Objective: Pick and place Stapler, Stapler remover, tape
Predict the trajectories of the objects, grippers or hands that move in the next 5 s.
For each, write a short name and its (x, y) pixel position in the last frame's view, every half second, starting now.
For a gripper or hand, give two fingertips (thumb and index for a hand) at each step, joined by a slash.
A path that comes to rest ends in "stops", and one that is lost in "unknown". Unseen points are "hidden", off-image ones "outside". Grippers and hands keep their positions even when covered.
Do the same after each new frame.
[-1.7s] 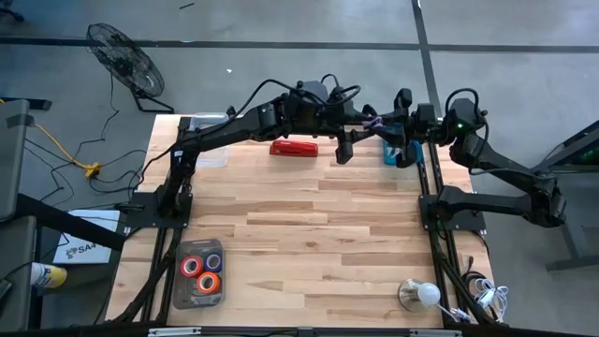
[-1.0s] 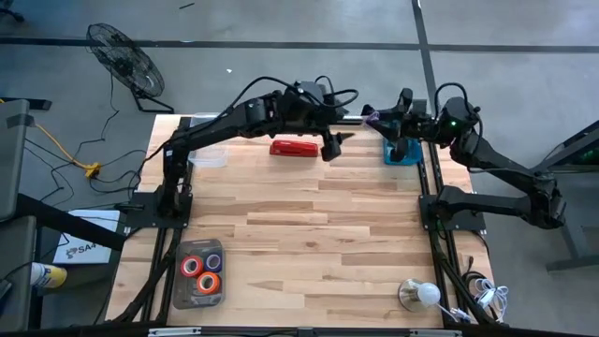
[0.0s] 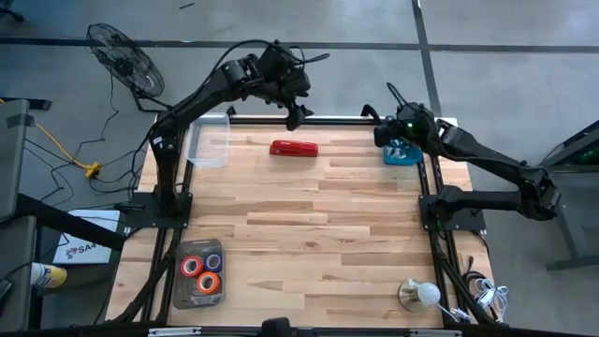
human hand: outside outside outside outside outside outside (245, 330)/(256, 304) (261, 333)/(266, 311) stops
robot's left gripper: (308, 97)/(313, 114) (303, 99)/(305, 115) (297, 102)/(299, 117) (297, 108)/(299, 122) (298, 105)/(300, 120) (298, 112)/(300, 126) (287, 125)/(290, 138) (291, 132)/(290, 147) (290, 138)/(289, 152) (286, 145)/(285, 158) (287, 145)/(286, 158)
robot's right gripper: (385, 120)/(390, 119) (394, 129)/(398, 129) (394, 137)/(399, 136) (398, 141)/(405, 141) (395, 142)/(406, 142) (386, 138)/(397, 138) (377, 137)/(387, 135) (372, 139)/(381, 136) (371, 137)/(380, 134) (369, 138)/(378, 134) (367, 137)/(375, 133)

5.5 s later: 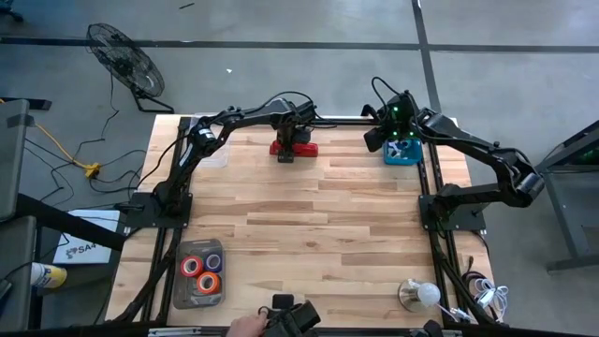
red stapler: (294, 149) (294, 149) (294, 149) (294, 149) (291, 150) (287, 146) (274, 131) (260, 120) (238, 124) (219, 129) (212, 132)
human hand: (264, 331)/(265, 312) (264, 331)/(263, 314) (264, 332)/(263, 316) (262, 334)/(262, 322) (256, 334)/(259, 322) (251, 335)/(253, 328) outside outside outside outside outside
robot's left gripper: (287, 146)/(287, 155) (285, 150)/(284, 159) (285, 152)/(285, 161) (284, 154)/(284, 162) (286, 151)/(287, 158) (280, 149)/(283, 156) (273, 133)/(279, 141) (251, 121)/(259, 128) (230, 123)/(240, 129) (210, 135)/(221, 136) (207, 137)/(218, 137)

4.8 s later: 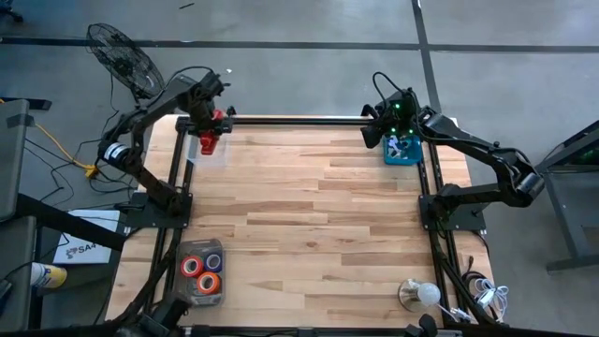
robot's left gripper: (206, 140)/(217, 140) (207, 139)/(218, 139) (206, 142)/(217, 141) (205, 142)/(217, 141) (205, 141)/(216, 140) (205, 141)/(216, 141) (207, 144)/(218, 143) (206, 143)/(217, 143) (204, 143)/(219, 143) (203, 139)/(220, 139) (211, 114)/(228, 117)

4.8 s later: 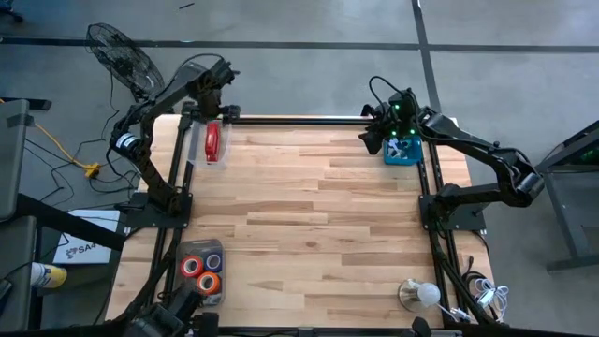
robot's left gripper: (206, 126)/(223, 128) (224, 107)/(242, 110) (235, 118)/(252, 127) (243, 132)/(257, 144) (247, 163)/(252, 175) (238, 172)/(241, 183) (238, 175)/(239, 186) (238, 176)/(239, 187) (239, 181)/(239, 196) stops
robot's right gripper: (358, 136)/(364, 130) (357, 141)/(362, 134) (357, 140)/(362, 133) (377, 135)/(382, 126) (388, 152)/(389, 143) (391, 157)/(389, 149) (383, 164)/(382, 156) (373, 181)/(374, 173) (372, 187)/(373, 178) stops

